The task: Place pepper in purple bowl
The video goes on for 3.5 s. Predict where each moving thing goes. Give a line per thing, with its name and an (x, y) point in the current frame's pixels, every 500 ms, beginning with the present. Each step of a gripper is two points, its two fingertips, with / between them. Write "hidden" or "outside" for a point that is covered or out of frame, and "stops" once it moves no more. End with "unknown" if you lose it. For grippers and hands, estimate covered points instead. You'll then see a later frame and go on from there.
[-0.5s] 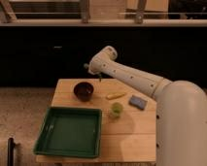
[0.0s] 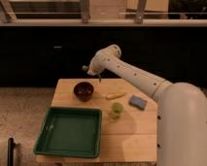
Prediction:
green pepper: (93, 72) (90, 74) (88, 76) (86, 79) (85, 81) (84, 83) (85, 87) (85, 91)
robot's right gripper: (89, 69)/(90, 68) (87, 72)/(87, 71) (84, 75)/(84, 74) (82, 78)/(82, 77) (80, 80)/(80, 79) (81, 83)/(79, 77) (85, 87)/(79, 73) (86, 87)/(80, 72)

